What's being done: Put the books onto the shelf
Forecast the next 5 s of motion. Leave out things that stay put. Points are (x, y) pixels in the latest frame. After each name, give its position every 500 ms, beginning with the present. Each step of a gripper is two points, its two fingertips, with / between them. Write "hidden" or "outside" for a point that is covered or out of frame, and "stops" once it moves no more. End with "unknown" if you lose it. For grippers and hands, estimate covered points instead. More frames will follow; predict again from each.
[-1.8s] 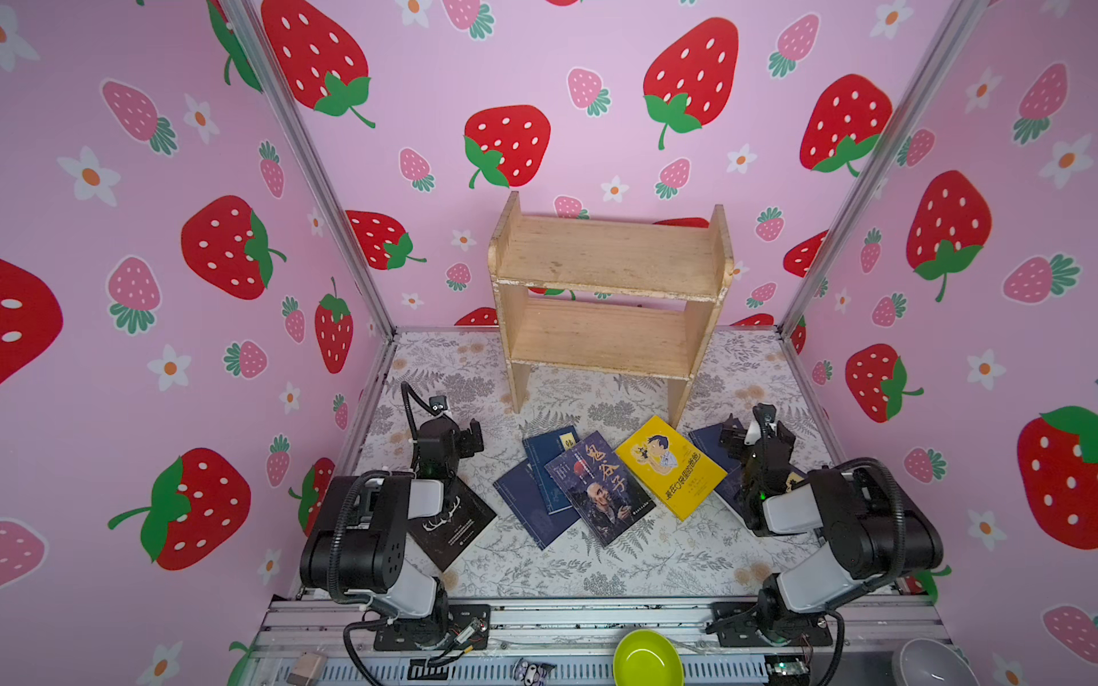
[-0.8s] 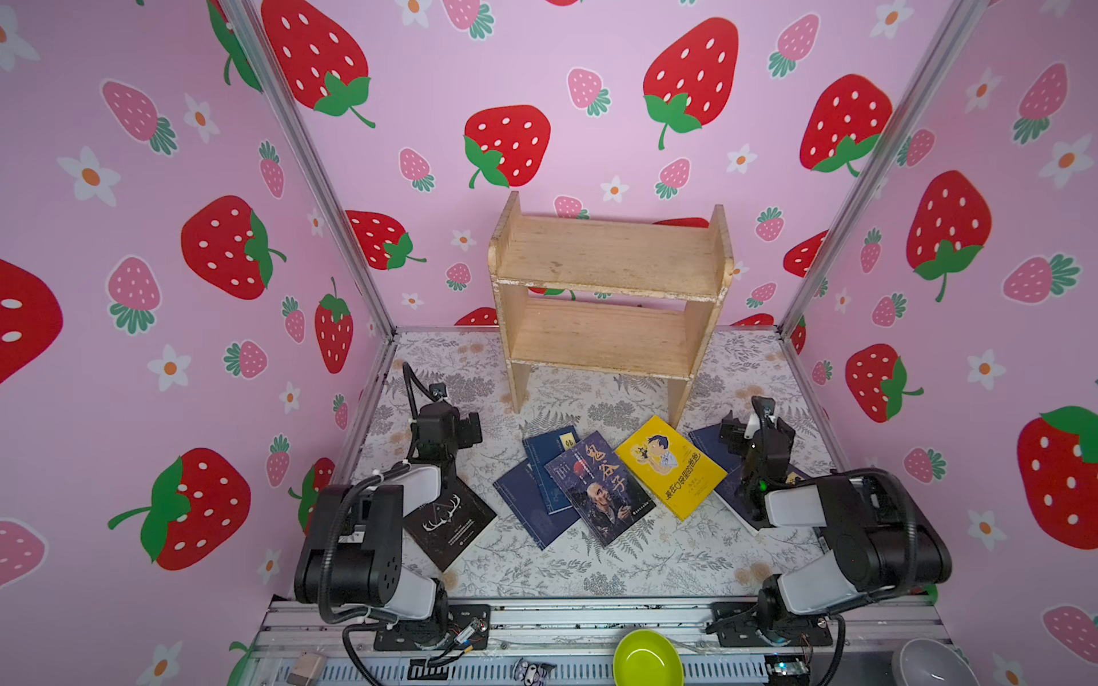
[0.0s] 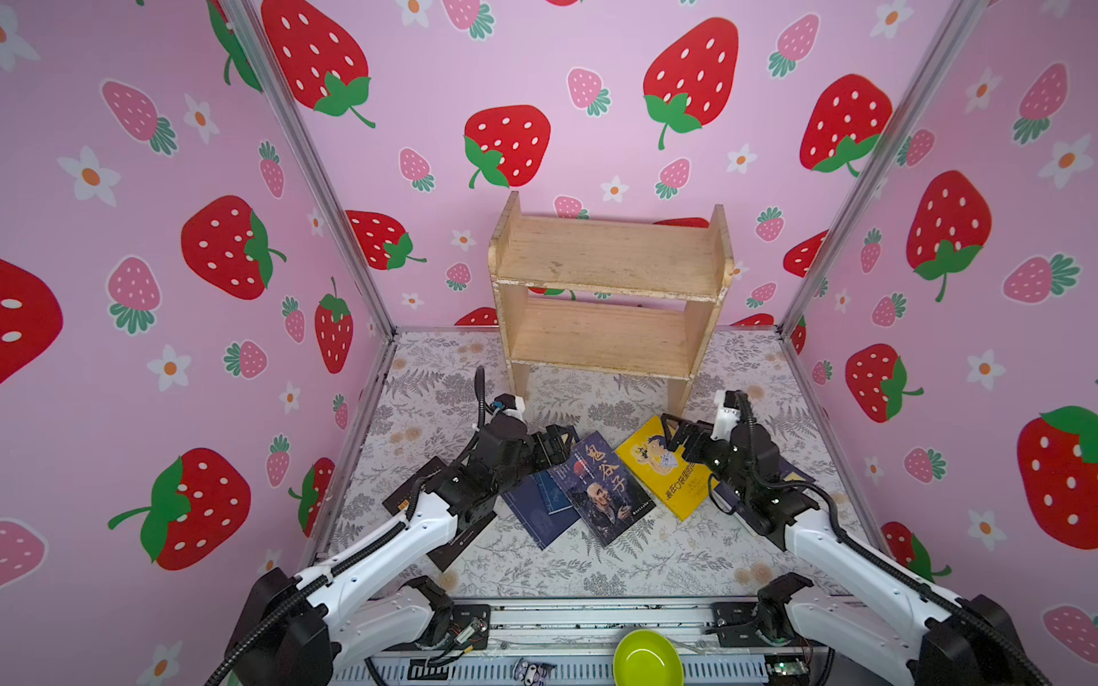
purple book with portrait: (600, 487) (600, 487) (600, 487) (602, 485) (600, 484) (595, 482) (585, 479) (573, 448) (563, 313) (558, 218) (559, 214)
robot's left gripper: (533, 443)/(568, 430) (535, 459)/(568, 441) (560, 511)/(596, 494) (575, 506)/(604, 489) (581, 500)/(601, 489) (589, 489)/(604, 479) (581, 489)/(585, 487) (561, 484)/(565, 482) (525, 376)/(531, 376) (579, 244)/(586, 243) (573, 239)/(577, 235)
robot's right gripper: (665, 412)/(695, 420) (633, 437)/(664, 440) (607, 465)/(635, 456) (606, 467)/(628, 462) (602, 465)/(620, 462) (596, 467)/(611, 464) (588, 460)/(602, 457) (597, 417)/(620, 408) (662, 358)/(694, 339) (653, 281)/(697, 263) (637, 246)/(685, 235)

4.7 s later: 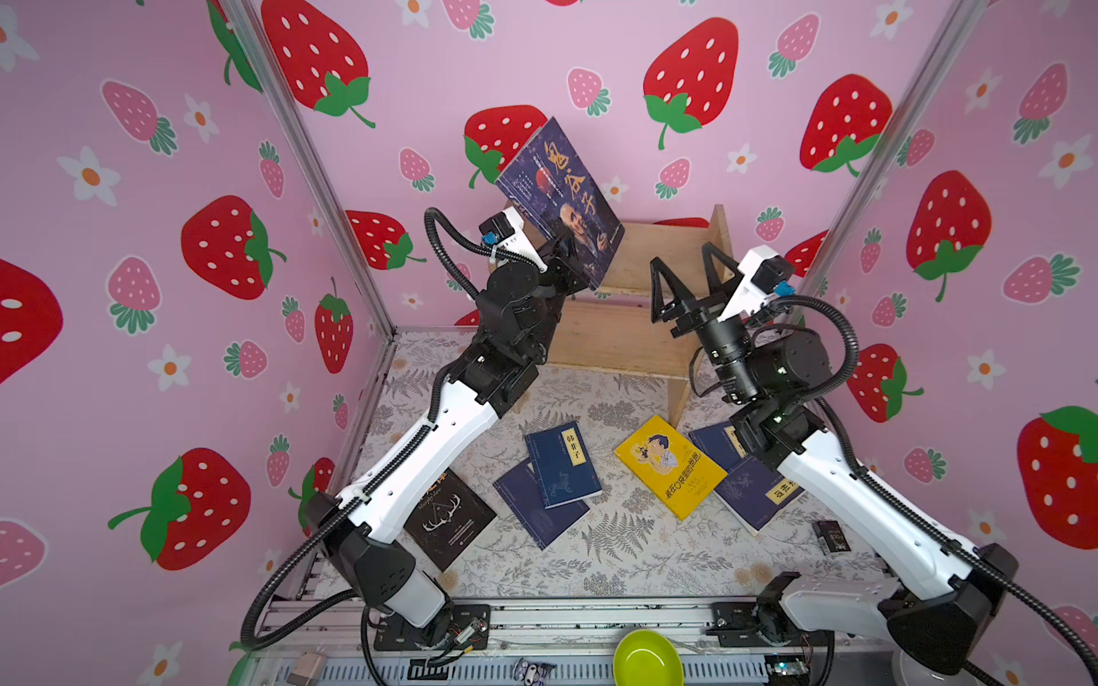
purple book with portrait: (559, 204) (559, 220) (557, 237) (560, 248) stops
robot's left gripper: (566, 234)/(572, 230) (570, 243)/(573, 239) (555, 257)/(565, 239) (525, 278)/(551, 239) (432, 276)/(487, 267) (478, 329)/(525, 330) (484, 444)/(523, 428) (416, 519)/(448, 479) (410, 561)/(432, 514) (433, 545)/(450, 504) (438, 536)/(451, 498)
robot's right gripper: (654, 262)/(699, 246) (616, 240)/(663, 231) (602, 242)/(649, 238) (600, 240)/(647, 237) (598, 260)/(647, 244) (634, 310)/(683, 287) (638, 402)/(675, 395) (561, 455)/(593, 439) (483, 472)/(509, 453) (465, 492)/(484, 479) (472, 484)/(480, 479)

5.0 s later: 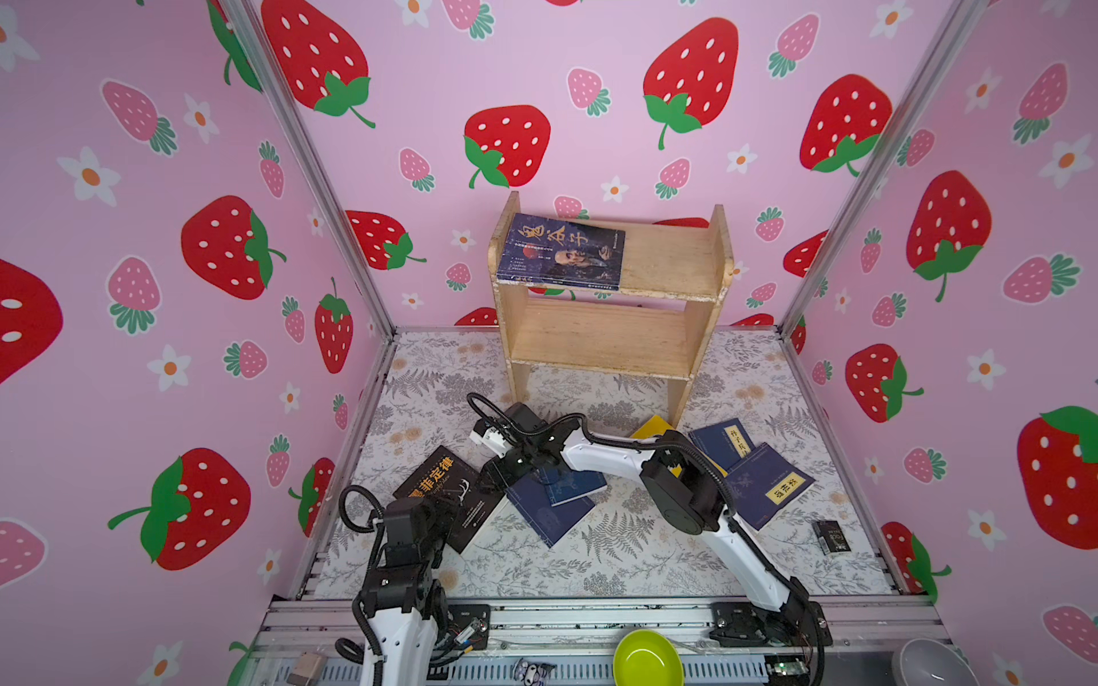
black book with antlers: (448, 497) (450, 494) (453, 489) (477, 413) (502, 375) (512, 354) (517, 290) (522, 226) (575, 197) (575, 213) (570, 220)
robot's left gripper: (438, 536)/(451, 498) (441, 535)/(453, 497) (439, 528)/(453, 488) (421, 451)/(452, 423) (450, 404)/(478, 392) (463, 372)/(480, 364) (486, 352)/(489, 351) (498, 251)/(501, 249) (560, 204)/(564, 199) (562, 220)/(566, 215) (558, 228)/(561, 222)
robot's right gripper: (472, 484)/(480, 479) (470, 485)/(475, 483) (475, 475)/(478, 474) (499, 407)/(501, 406) (541, 378)/(543, 376) (550, 375)/(550, 373) (549, 366)/(549, 364) (599, 296)/(610, 275) (656, 232)/(691, 212) (622, 238)/(654, 234) (611, 239)/(641, 238)

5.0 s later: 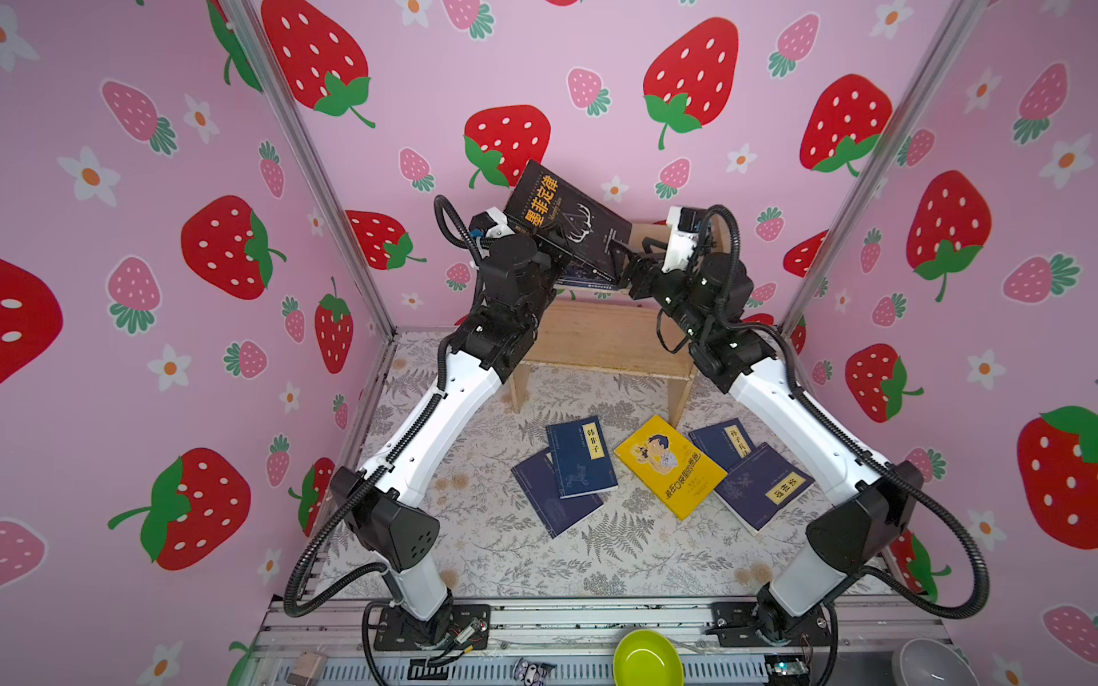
black book with antlers: (570, 220) (580, 232) (581, 241) stops
robot's left gripper: (558, 228)/(561, 222) (565, 237)/(570, 228) (541, 259)/(557, 234) (473, 275)/(500, 248) (482, 279)/(524, 265) (482, 297)/(530, 296) (460, 308)/(509, 304) (447, 320)/(493, 307) (435, 327)/(476, 308) (430, 329)/(468, 308) (428, 332)/(466, 310)
robot's right gripper: (611, 239)/(641, 238) (609, 237)/(639, 238) (607, 231)/(638, 232) (611, 231)/(652, 228) (643, 232)/(679, 233) (647, 237)/(664, 251) (639, 243)/(652, 264) (634, 236)/(643, 264) (623, 241)/(632, 270) (622, 245)/(628, 268) (627, 263)/(629, 268)

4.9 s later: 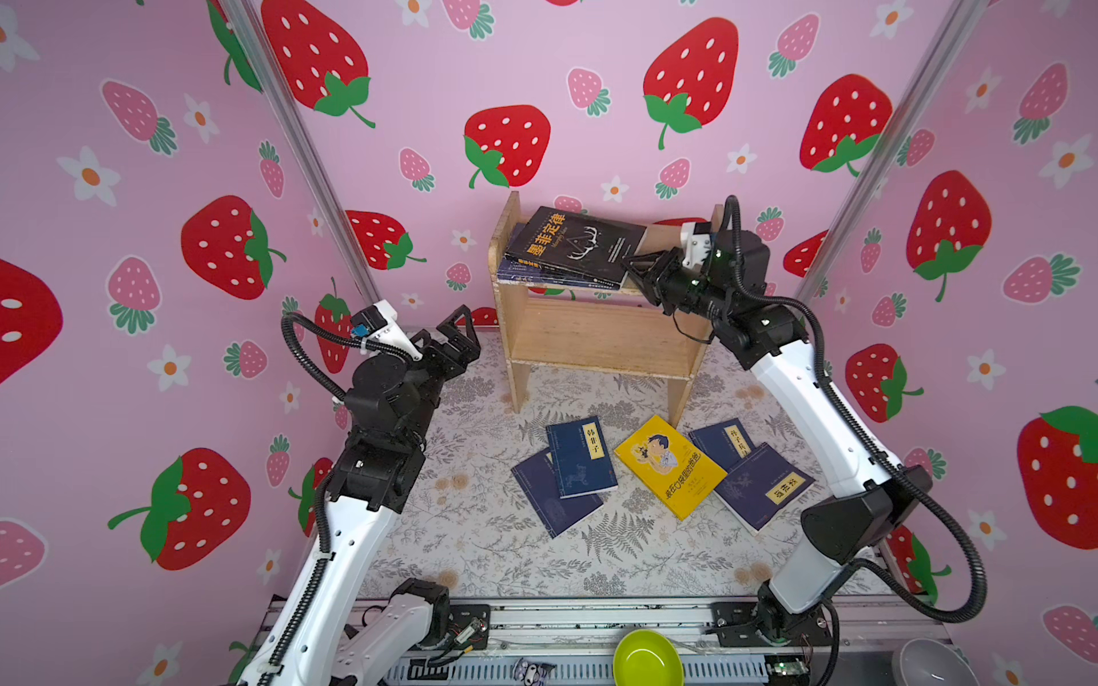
robot's left gripper: (428, 331)/(466, 309) (439, 330)/(476, 312) (480, 307)/(511, 294) (492, 296)/(520, 281) (487, 296)/(516, 279) (481, 299)/(511, 281) (477, 299)/(506, 281) (474, 301)/(504, 283) (471, 307)/(500, 288) stops
robot's right gripper: (625, 259)/(628, 266) (631, 262)/(633, 266) (643, 256)/(644, 258) (635, 251)/(636, 253) (634, 249)/(635, 251) (625, 246)/(626, 249) (623, 246)/(624, 249) (618, 248)/(619, 251) (615, 243)/(620, 254) (618, 237)/(633, 248) (609, 243)/(624, 250)

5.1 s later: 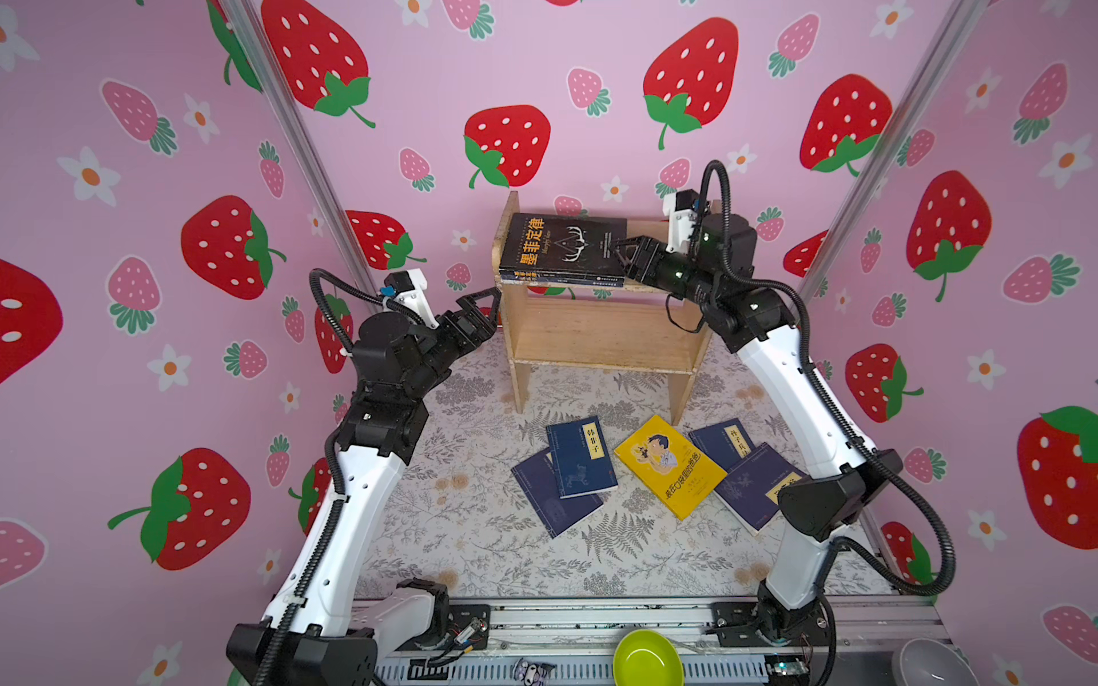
robot's left gripper: (469, 311)/(498, 291) (477, 290)/(510, 274) (483, 287)/(516, 280) (483, 286)/(513, 279) (485, 285)/(512, 277) (470, 297)/(505, 289) (481, 337)/(517, 332) (580, 399)/(615, 405) (579, 434)/(616, 435) (548, 477)/(584, 466) (552, 480)/(581, 464)
robot's right gripper: (608, 244)/(623, 251) (606, 244)/(623, 250) (605, 244)/(623, 250) (605, 244)/(622, 250) (605, 243)/(623, 249) (618, 235)/(640, 242) (708, 278)/(755, 278) (748, 369)/(797, 389) (739, 421)/(775, 444) (668, 437)/(694, 445) (613, 450)/(636, 453)

